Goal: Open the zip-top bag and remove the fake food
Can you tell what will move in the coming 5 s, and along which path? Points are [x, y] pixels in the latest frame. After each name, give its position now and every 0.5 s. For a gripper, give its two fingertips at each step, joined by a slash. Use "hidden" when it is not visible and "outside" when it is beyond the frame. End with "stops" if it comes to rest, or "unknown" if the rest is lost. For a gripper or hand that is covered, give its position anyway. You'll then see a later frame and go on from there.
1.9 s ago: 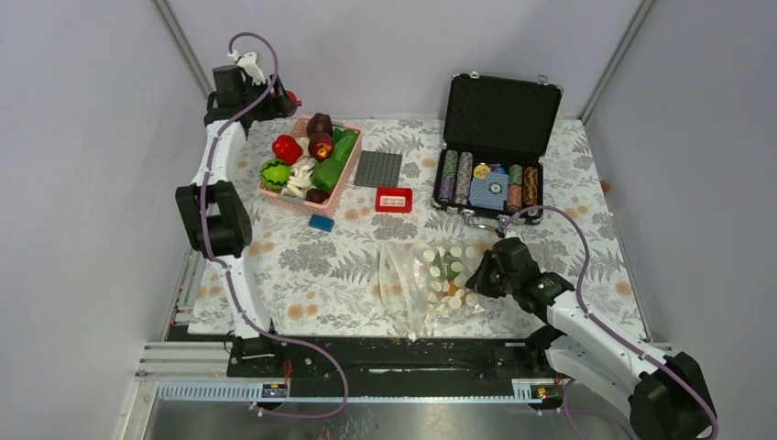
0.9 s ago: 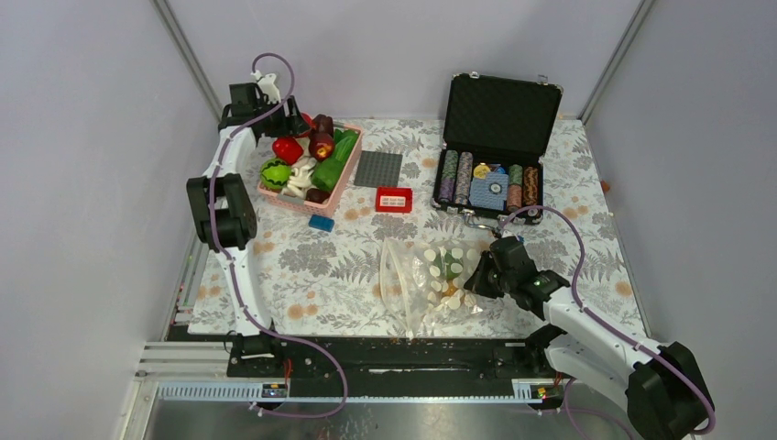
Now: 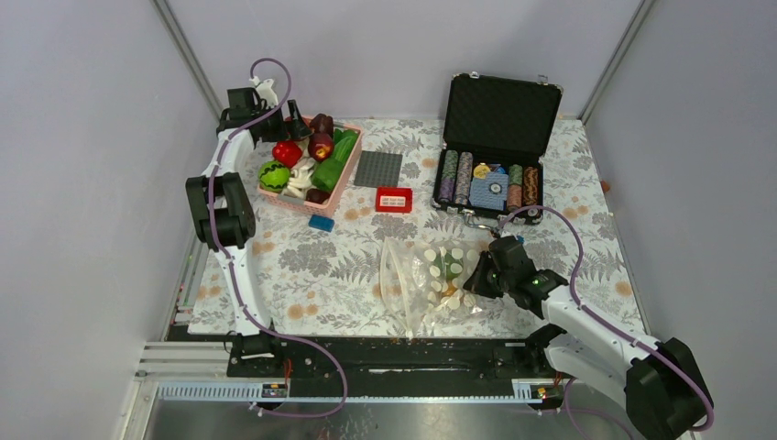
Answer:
robot's left gripper: [286, 133]/[310, 131] [285, 134]/[309, 130] [285, 134]/[308, 129] [282, 127]/[306, 125] [278, 130]/[304, 129] [276, 125]/[302, 124] [262, 112]/[291, 106] [307, 158]/[331, 151] [314, 226]/[332, 219] [350, 271]/[366, 266] [366, 278]/[382, 275]
robot's right gripper: [465, 286]/[465, 286] [463, 287]/[463, 287] [463, 287]/[463, 287] [463, 286]/[463, 286] [463, 286]/[463, 286] [463, 286]/[463, 286] [464, 285]/[464, 285] [466, 269]/[466, 269] [466, 261]/[466, 261] [467, 256]/[467, 256] [468, 251]/[468, 251]

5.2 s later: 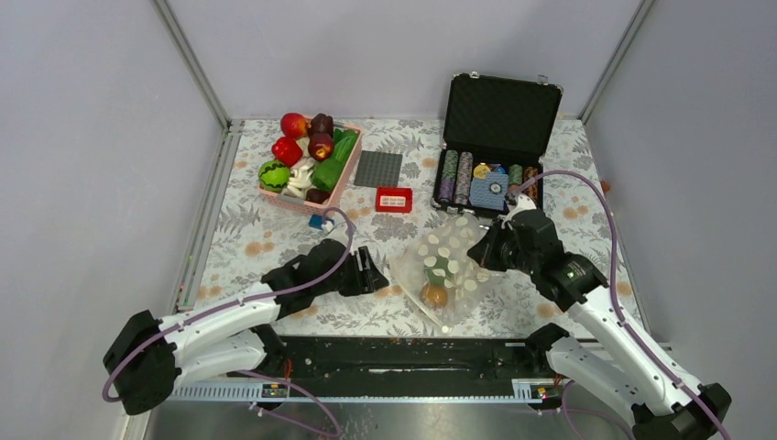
small orange fruit: [433, 295] [422, 297] [415, 299] [412, 298] [410, 298] hidden hidden hidden hidden hidden [297, 181]
green-yellow mango: [438, 271] [432, 274] [428, 275] stops
clear dotted zip-top bag: [442, 272] [442, 280] [443, 283] [446, 284] [448, 286] [450, 287] [451, 287] [450, 287] [442, 286] stops
robot's left gripper: [371, 284]/[387, 282] [384, 304]/[400, 306] [386, 305]/[404, 307] [390, 295]/[412, 298] [397, 293]/[418, 296] [401, 291]/[428, 296] [404, 292]/[429, 297] [408, 296]/[426, 300] [388, 281]/[406, 286] [307, 213]/[327, 210] [285, 171]/[304, 168]
robot's right gripper: [469, 252]/[469, 252] [471, 272]/[471, 272] [469, 275]/[469, 275] [467, 280]/[467, 280] [465, 280]/[465, 280] [463, 282]/[463, 282] [463, 282]/[463, 282] [463, 282]/[463, 282] [464, 280]/[464, 280] stops

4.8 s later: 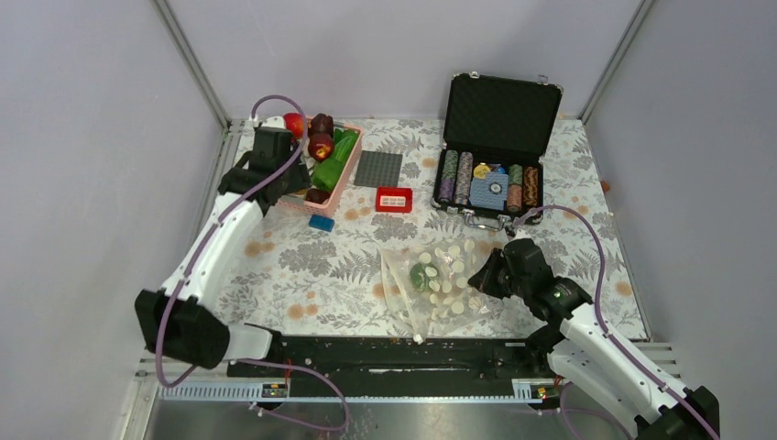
small orange fruit: [295, 188] [300, 173] [304, 173] [306, 171] [306, 155] [297, 131] [298, 130] [300, 133] stops
robot's left gripper: [285, 183]/[304, 179] [290, 168]/[308, 166] [292, 170]/[310, 169] [294, 169]/[312, 168] [296, 152]/[313, 149] [283, 122]/[301, 118] [288, 123]/[305, 119] [289, 132]/[306, 129] [288, 131]/[308, 128] [286, 130]/[310, 127] [288, 154]/[310, 144]

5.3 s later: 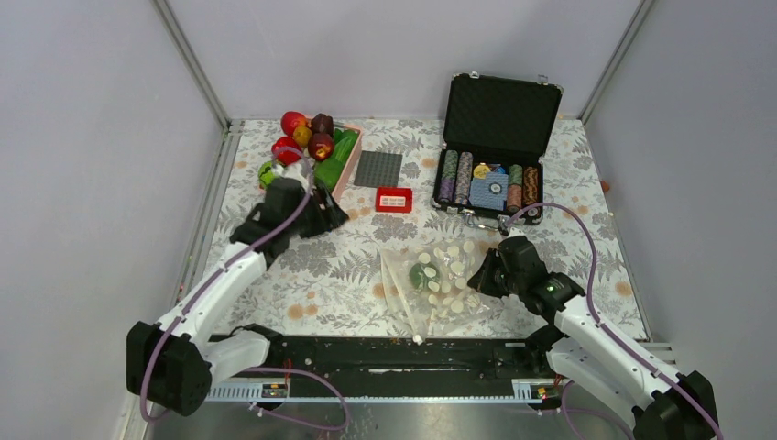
green-yellow mango: [422, 277] [422, 277] [421, 276] [420, 276] [419, 276] [420, 276] [420, 276] hidden hidden hidden [300, 178]
robot's left gripper: [328, 223]/[347, 217] [365, 296]/[379, 295] [388, 292]/[402, 291] [400, 284]/[417, 282] [404, 277]/[432, 275] [403, 271]/[434, 269] [405, 273]/[436, 273] [404, 276]/[427, 277] [374, 257]/[398, 256] [289, 178]/[314, 169] [289, 180]/[312, 172]

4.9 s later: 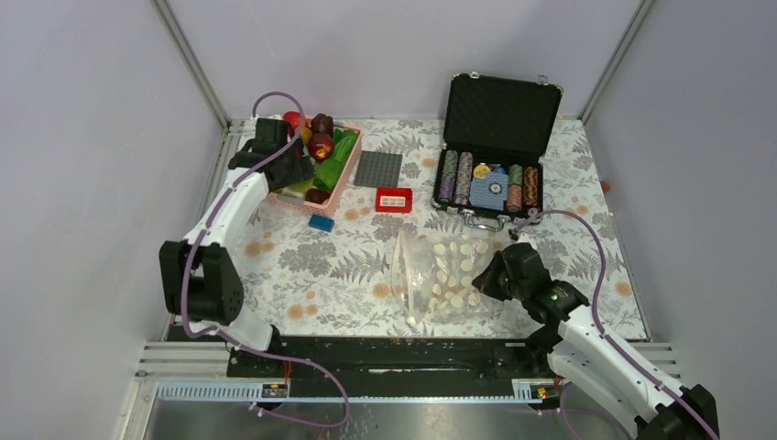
green-yellow mango: [299, 181] [302, 172] [300, 174] [302, 173] [299, 189] [287, 242] [266, 312] [256, 331] stops
robot's left gripper: [287, 182]/[310, 173] [292, 173]/[314, 166] [289, 174]/[312, 168] [290, 172]/[313, 166] [287, 172]/[317, 165] [289, 170]/[316, 163] [270, 173]/[303, 160] [255, 231]/[290, 213] [241, 282]/[274, 258] [243, 316]/[265, 285] [236, 326]/[251, 294]
robot's right gripper: [474, 282]/[474, 282] [474, 283]/[474, 283] [474, 284]/[474, 284] [474, 284]/[474, 284] [473, 284]/[473, 284] [472, 285]/[472, 285] [471, 285]/[475, 286] [474, 270]/[494, 273] [475, 266]/[496, 269] [464, 271]/[483, 274] [461, 273]/[480, 276]

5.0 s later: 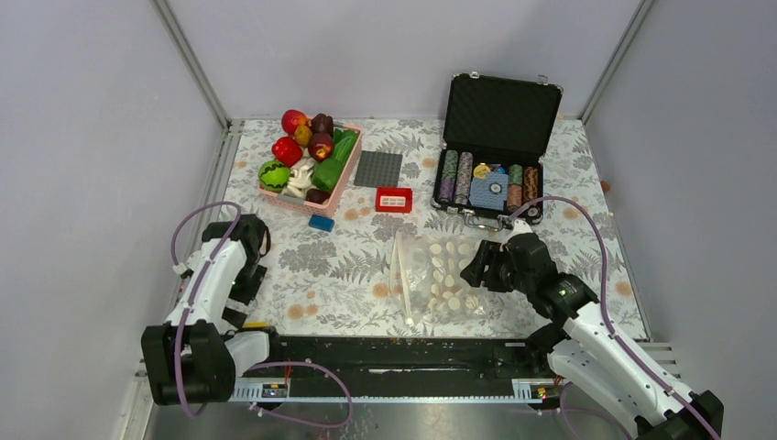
robot's left gripper: [237, 327]/[251, 294] [236, 325]/[258, 300] [239, 320]/[258, 298] [250, 316]/[266, 294] [247, 251]/[270, 222] [210, 208]/[245, 180] [224, 233]/[260, 214] [228, 239]/[263, 220] [233, 240]/[267, 221] stops
robot's right gripper: [461, 273]/[480, 276] [457, 275]/[475, 277] [456, 274]/[474, 276] [456, 274]/[475, 276] [465, 248]/[491, 250] [384, 241]/[409, 239] [263, 302]/[273, 299] [203, 316]/[212, 317] [208, 325]/[214, 329] [205, 316]/[211, 324] [222, 307]/[228, 316]

